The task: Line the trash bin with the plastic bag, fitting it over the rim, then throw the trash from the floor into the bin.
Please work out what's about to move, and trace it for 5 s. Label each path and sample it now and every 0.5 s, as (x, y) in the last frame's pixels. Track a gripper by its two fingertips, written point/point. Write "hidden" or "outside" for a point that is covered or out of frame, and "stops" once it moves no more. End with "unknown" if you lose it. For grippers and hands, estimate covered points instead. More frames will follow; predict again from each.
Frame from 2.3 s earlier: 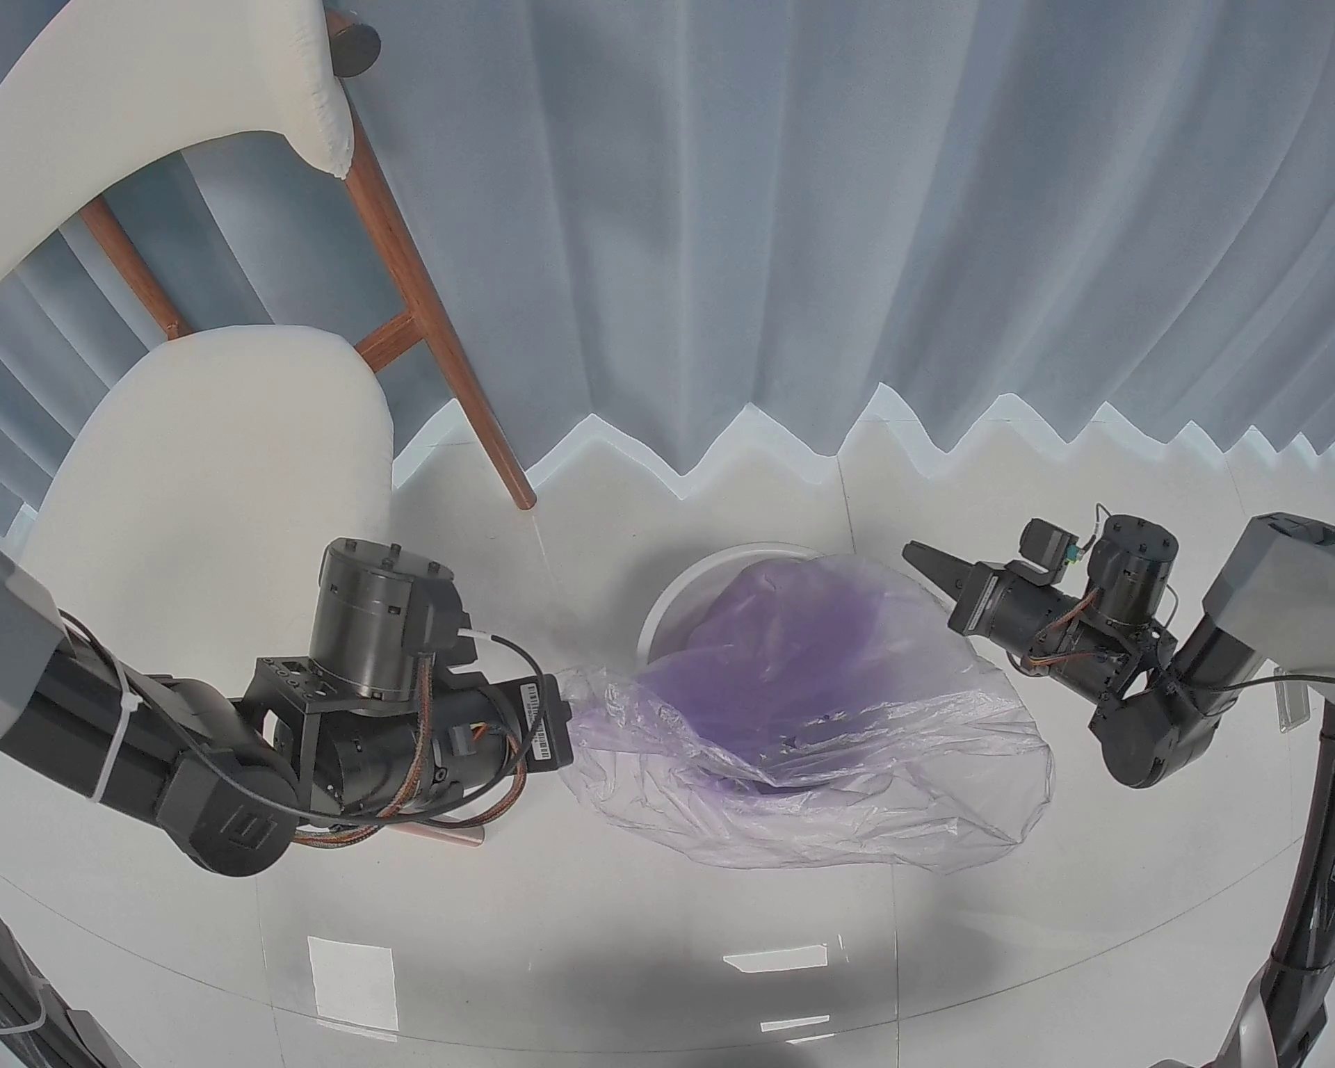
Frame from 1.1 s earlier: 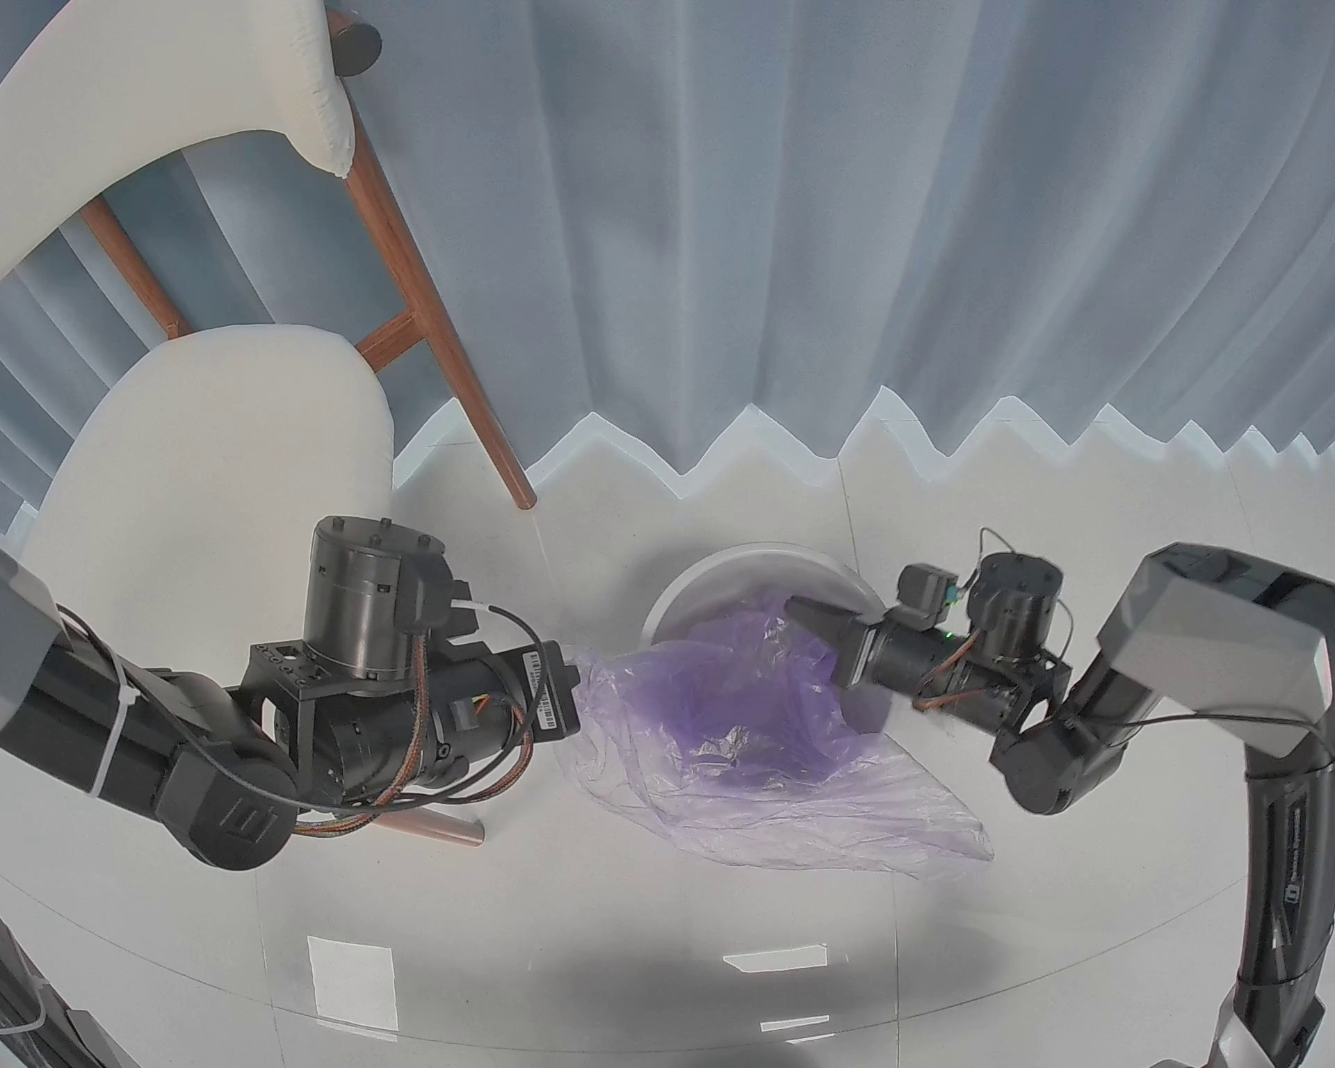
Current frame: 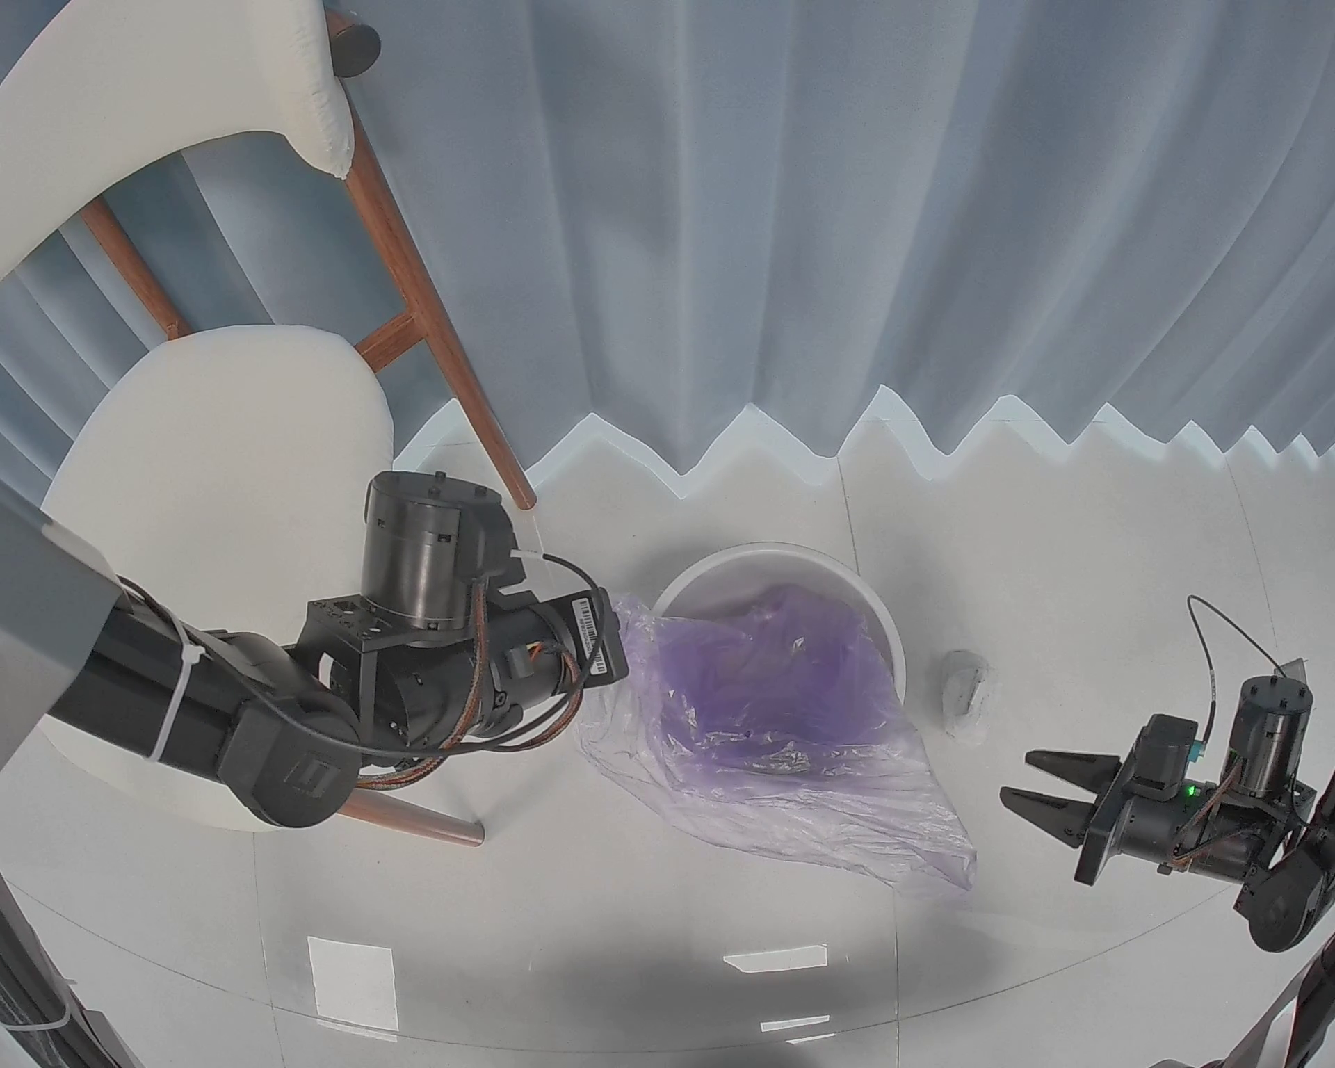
purple plastic bag: (772, 734) (771, 733) (770, 732) (779, 703) (791, 667) (794, 630) (801, 616) (803, 620) (802, 620) (788, 643) (791, 664)
robot's left gripper: (608, 624)/(614, 622) (614, 625)/(620, 624) (615, 619)/(620, 618) (610, 610)/(616, 608) (629, 559)/(634, 557) (634, 489)/(639, 486) (616, 588)/(621, 586) (611, 600)/(617, 598) (603, 595)/(615, 591) (576, 577)/(698, 528) (573, 706)/(714, 690)
robot's right gripper: (1007, 797)/(1030, 766) (956, 864)/(1012, 765) (925, 881)/(979, 786) (952, 763)/(956, 758) (963, 648)/(967, 646) (963, 558)/(966, 557) (970, 540)/(974, 540) (959, 543)/(962, 543) (957, 510)/(960, 511) (947, 550)/(950, 550) (951, 604)/(954, 604)

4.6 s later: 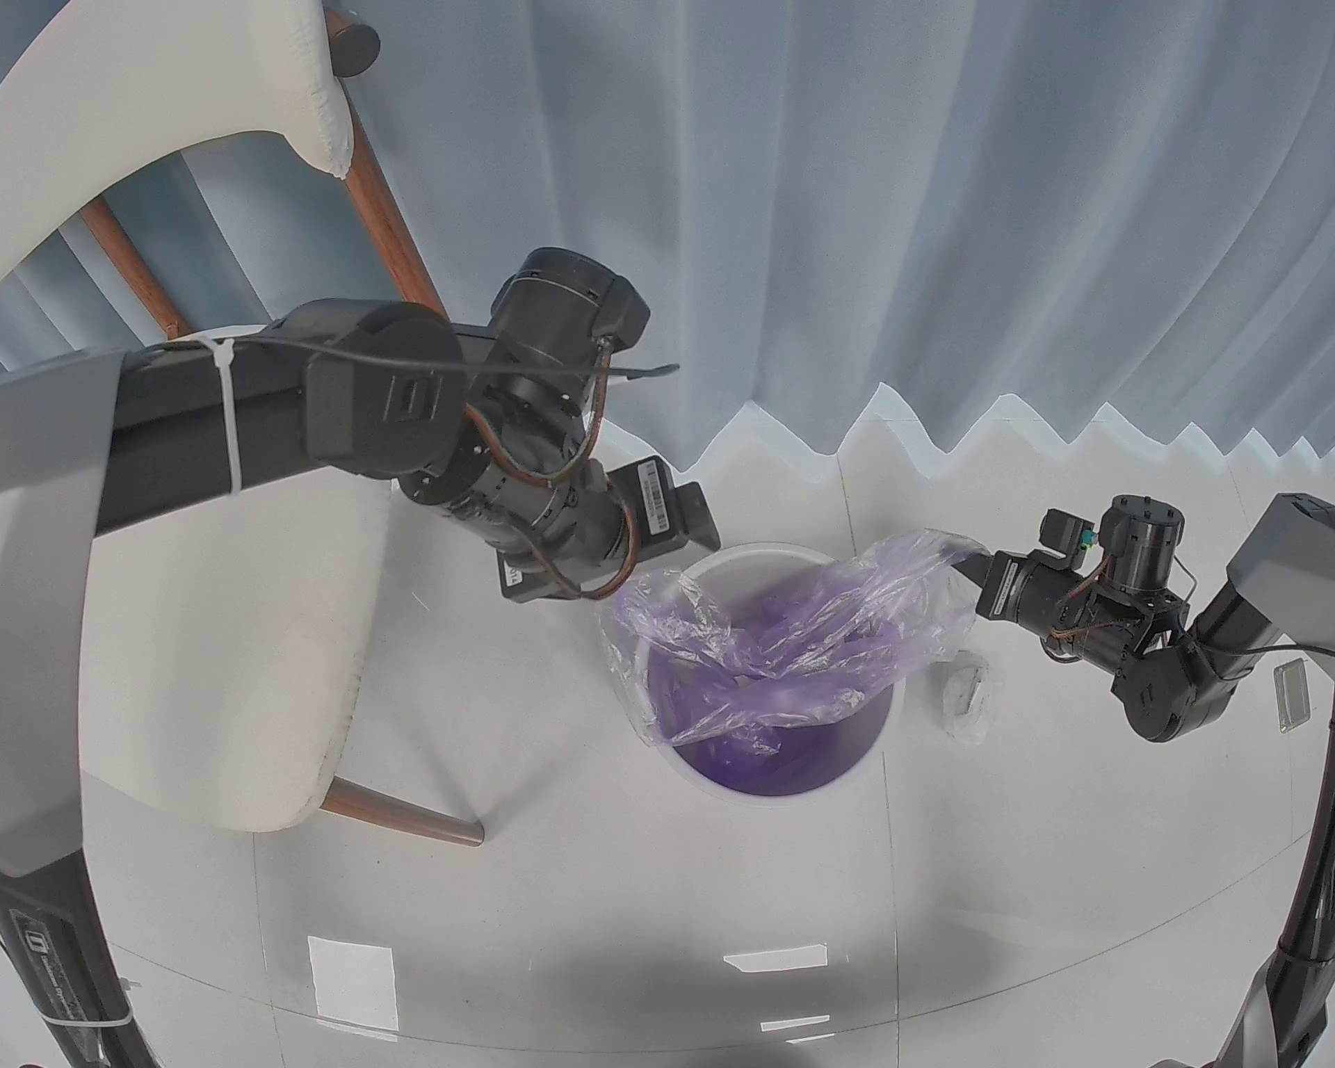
purple plastic bag: (784, 649) (793, 667) (795, 671) (796, 681) (798, 697) (801, 712) stops
robot's left gripper: (580, 590)/(708, 547) (581, 737)/(724, 725) (675, 840)/(801, 789) (709, 801)/(815, 728) (716, 772)/(793, 709) (728, 837)/(734, 834) (725, 873)/(731, 871) (750, 856)/(756, 854) (712, 865)/(826, 826) (700, 851)/(826, 807) (633, 775)/(760, 714)
robot's right gripper: (946, 556)/(949, 557) (951, 625)/(954, 625) (950, 627)/(953, 627) (951, 625)/(954, 625) (952, 627)/(956, 627) (963, 682)/(966, 682) (959, 715)/(963, 714) (966, 706)/(973, 706) (967, 720)/(1027, 722) (968, 754)/(1023, 741) (894, 727)/(959, 712)

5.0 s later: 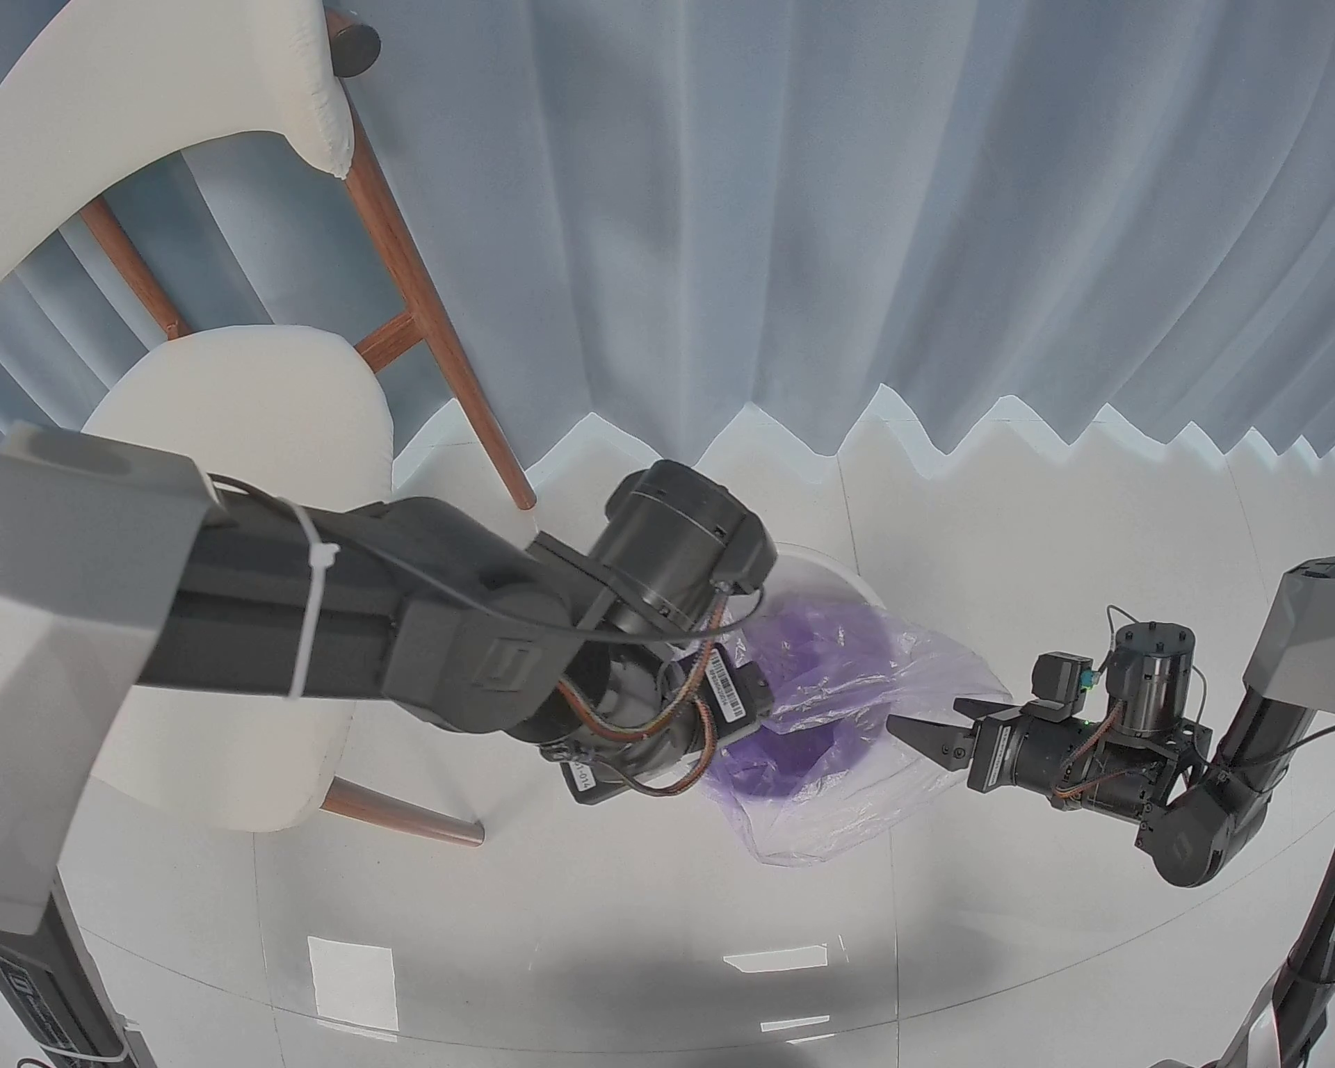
purple plastic bag: (805, 718) (799, 713) (791, 712) (783, 710) (794, 715) (835, 729) (876, 743) (898, 750) (911, 766) (899, 766) (874, 754)
white round trash bin: (770, 676) (770, 676) (774, 681) (778, 687) (794, 697) (830, 712) (866, 728) (887, 736) (896, 755) (884, 760) (861, 748)
robot's left gripper: (633, 775)/(760, 714) (600, 751)/(723, 685) (587, 739)/(707, 671) (561, 694)/(682, 613) (543, 658)/(659, 568) (581, 575)/(688, 456) (589, 447)/(616, 269) (640, 573)/(712, 437) (634, 668)/(810, 743) (729, 646)/(854, 805) (782, 639)/(903, 781)
robot's right gripper: (894, 727)/(959, 712) (874, 725)/(943, 706) (861, 732)/(929, 713) (841, 713)/(911, 700) (871, 701)/(881, 699) (921, 672)/(932, 670) (983, 662)/(994, 660) (1006, 667)/(1016, 665) (1013, 675)/(1024, 672) (998, 696)/(1009, 692) (969, 675)/(981, 673)

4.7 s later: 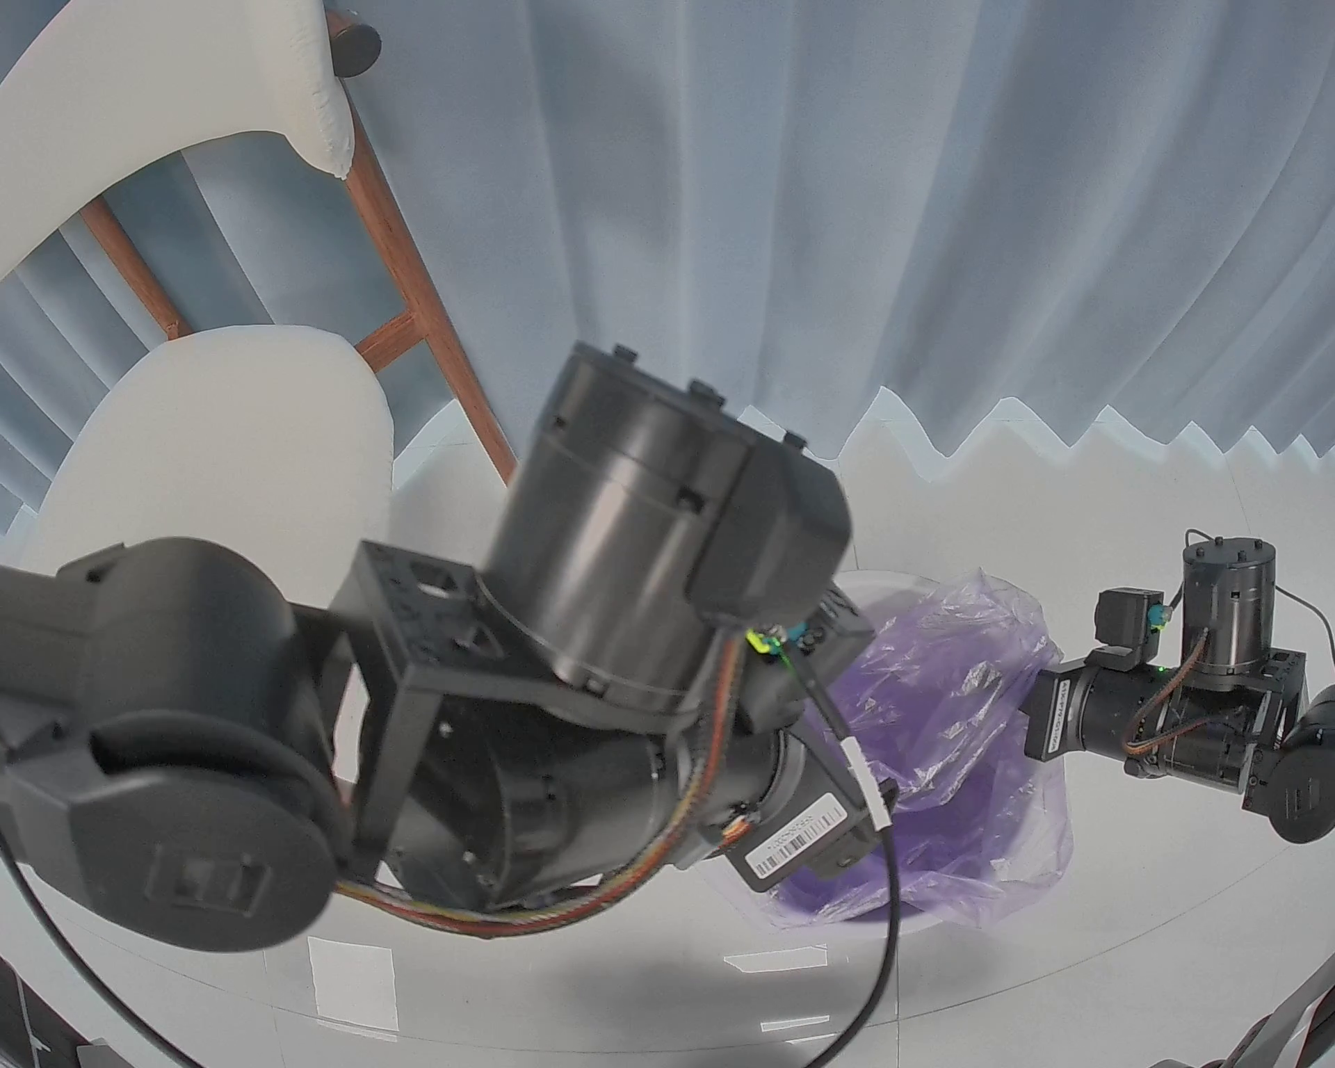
purple plastic bag: (887, 759) (866, 750) (845, 741) (845, 746) (836, 799) (827, 862) (839, 869) (851, 876) (857, 855) (834, 839) (844, 830)
white round trash bin: (874, 755) (853, 744) (832, 732) (835, 742) (833, 801) (828, 868) (837, 878) (847, 889) (857, 868) (851, 847) (860, 839)
robot's left gripper: (757, 634)/(883, 785) (819, 635)/(939, 772) (826, 637)/(921, 764) (824, 647)/(901, 745) (838, 682)/(844, 687) (853, 675)/(861, 679) (825, 670)/(833, 672) (777, 658)/(785, 659) (747, 626)/(755, 627) (704, 631)/(712, 631) (708, 638)/(716, 638)
robot's right gripper: (984, 680)/(996, 677) (956, 682)/(968, 680) (940, 670)/(952, 668) (937, 670)/(949, 668) (944, 715)/(956, 712) (936, 767)/(947, 760) (954, 793)/(965, 785) (958, 796)/(968, 786) (973, 771)/(983, 763) (970, 743)/(980, 735) (964, 738)/(972, 728)

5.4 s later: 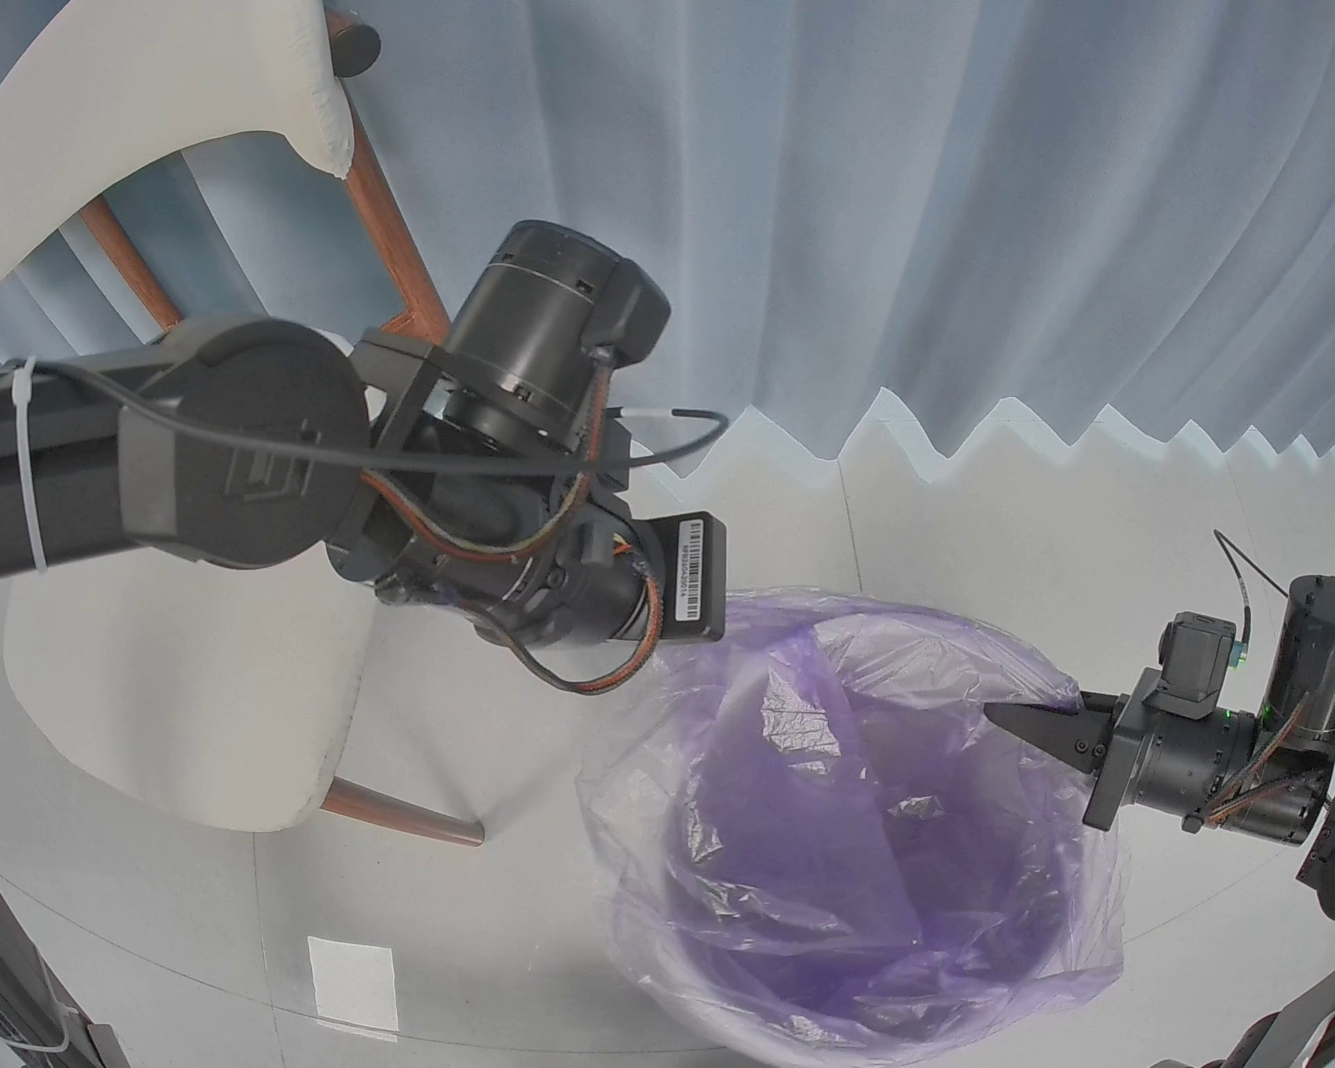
purple plastic bag: (851, 824) (864, 810) (874, 789) (876, 758) (877, 727) (878, 703) (880, 679) (880, 672) (880, 677) stops
white round trash bin: (868, 832) (877, 821) (881, 803) (879, 775) (883, 746) (890, 719) (896, 691) (897, 682) stops
robot's left gripper: (690, 620)/(698, 620) (562, 602)/(715, 577) (578, 592)/(751, 562) (598, 707)/(747, 706) (634, 739)/(642, 739) (605, 725)/(612, 725) (593, 724)/(601, 724) (502, 736)/(633, 736) (570, 731)/(734, 814) (739, 737)/(842, 897) (826, 784)/(874, 861)
robot's right gripper: (993, 709)/(1001, 702) (1006, 702)/(1014, 696) (998, 709)/(1008, 703) (997, 670)/(1006, 667) (998, 653)/(1008, 650) (1006, 621)/(1015, 620) (1026, 593)/(1034, 594) (1031, 575)/(1039, 577) (1012, 601)/(1021, 602) (1003, 606)/(1012, 606) (997, 608)/(1006, 608)

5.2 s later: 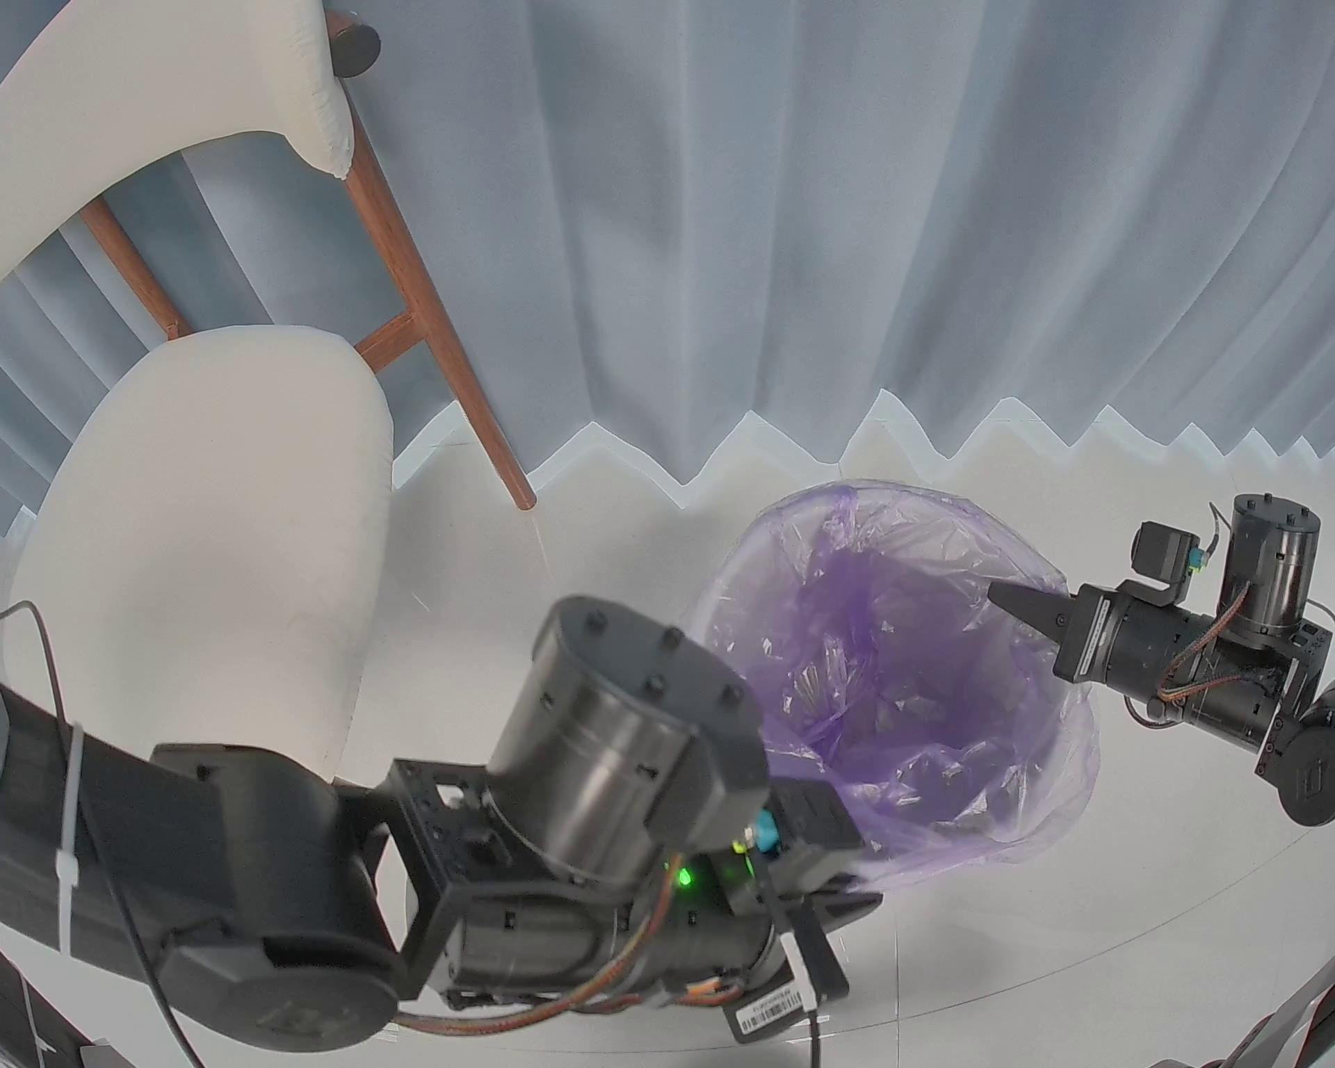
purple plastic bag: (889, 682) (868, 656) (855, 645) (855, 660) (858, 710) (840, 729) (825, 734) (810, 739) (810, 741) (823, 738) (823, 738)
white round trash bin: (889, 678) (880, 631) (880, 615) (882, 627) (884, 677) (862, 700) (841, 709) (821, 717) (818, 723) (832, 724) (832, 724)
robot's left gripper: (869, 886)/(873, 895) (814, 928)/(818, 935) (791, 912)/(798, 925) (759, 895)/(843, 1041) (540, 771)/(657, 902) (295, 676)/(370, 674) (196, 572)/(251, 528) (193, 570)/(255, 536) (212, 574)/(274, 551) (222, 570)/(286, 547) (234, 565)/(303, 548)
robot's right gripper: (996, 594)/(1005, 595) (999, 555)/(1007, 558) (1007, 533)/(1015, 537) (1004, 543)/(1012, 547) (1002, 605)/(1011, 606) (958, 637)/(968, 636) (896, 626)/(905, 626) (855, 650)/(916, 651) (889, 668)/(945, 681) (950, 669)/(1005, 683) (999, 685)/(1057, 694)

